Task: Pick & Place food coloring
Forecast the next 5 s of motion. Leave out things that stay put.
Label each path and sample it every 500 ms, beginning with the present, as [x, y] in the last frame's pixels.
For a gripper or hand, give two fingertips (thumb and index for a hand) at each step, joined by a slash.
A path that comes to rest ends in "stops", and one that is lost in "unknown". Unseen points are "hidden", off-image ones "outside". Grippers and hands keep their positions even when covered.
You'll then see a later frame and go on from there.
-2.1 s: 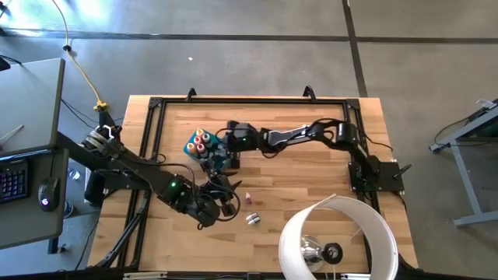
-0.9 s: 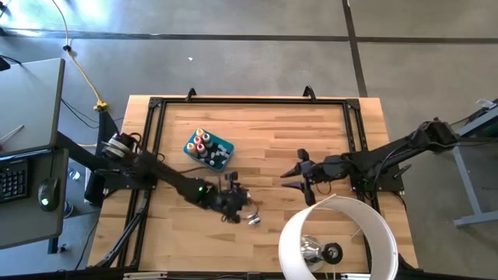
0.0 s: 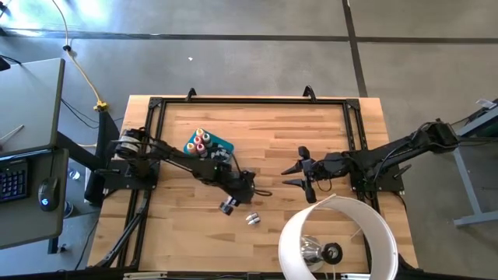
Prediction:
small white-capped food coloring bottle: [251, 217] [251, 217] [251, 217] [251, 217] [252, 217] [252, 216] [253, 215] [242, 208] [232, 200] [223, 195] [223, 195]
small white-capped food coloring bottle: [254, 221] [254, 221] [254, 221] [254, 221] [254, 221] [254, 221] [254, 221] [248, 216] [242, 210] [237, 206] [236, 204]
robot's left gripper: [251, 197]/[247, 203] [252, 194]/[249, 200] [249, 185]/[248, 188] [217, 146]/[218, 149] [211, 152]/[213, 158] [228, 149]/[232, 157] [231, 155]/[234, 163] [230, 157]/[233, 165] [227, 150]/[231, 157] [222, 150]/[226, 157] [222, 150]/[226, 158]
robot's right gripper: [282, 182]/[281, 174] [282, 182]/[281, 174] [282, 182]/[281, 174] [282, 182]/[281, 174] [276, 189]/[274, 182] [258, 219]/[254, 211] [254, 224]/[250, 213] [254, 218]/[250, 208] [248, 207]/[247, 202] [244, 208]/[240, 199] [235, 207]/[232, 197]

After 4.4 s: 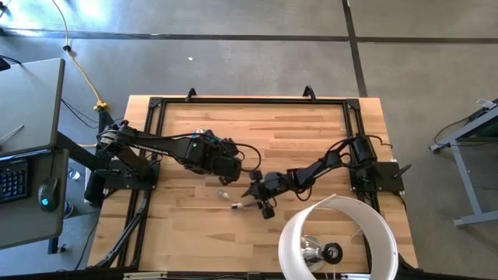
small white-capped food coloring bottle: [237, 206] [237, 204] [236, 202] [231, 192] [225, 180] [219, 167] stops
robot's left gripper: [224, 149]/[228, 157] [222, 150]/[226, 157] [220, 151]/[225, 159] [210, 147]/[215, 155] [204, 138]/[210, 145] [206, 173]/[210, 181] [228, 199]/[229, 207] [226, 192]/[226, 200] [222, 191]/[222, 198] [223, 191]/[225, 198] [224, 188]/[226, 195]
robot's right gripper: [244, 206]/[242, 197] [236, 206]/[233, 195] [235, 202]/[233, 196] [223, 171]/[224, 167] [214, 153]/[214, 147] [225, 164]/[224, 155] [258, 157]/[257, 146] [268, 170]/[267, 160] [269, 173]/[270, 165] [271, 178]/[271, 170] [271, 180]/[271, 171]

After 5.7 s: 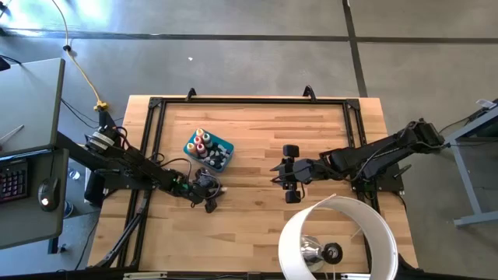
small white-capped food coloring bottle: [221, 190] [225, 184] [231, 165] hidden hidden [223, 152] stops
robot's left gripper: [220, 186]/[222, 192] [228, 185]/[229, 188] [230, 157]/[232, 160] [221, 148]/[225, 152] [212, 135]/[216, 140] [181, 143]/[184, 148] [194, 167]/[195, 174] [194, 177]/[193, 183] [194, 178]/[194, 185] stops
robot's right gripper: [271, 180]/[271, 171] [271, 180]/[271, 171] [271, 180]/[271, 171] [271, 180]/[271, 171] [287, 164]/[288, 155] [307, 165]/[307, 156] [314, 172]/[313, 164] stops

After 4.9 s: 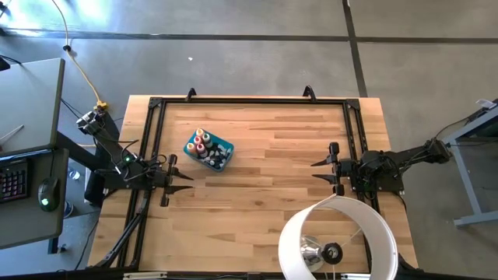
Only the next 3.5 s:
gloved hand: outside outside outside outside outside [10, 202]/[19, 187] [30, 188]/[39, 180] [35, 184]/[45, 179]
robot's left gripper: [194, 182]/[193, 188] [194, 184]/[192, 190] [187, 197]/[183, 203] [194, 180]/[192, 186] stops

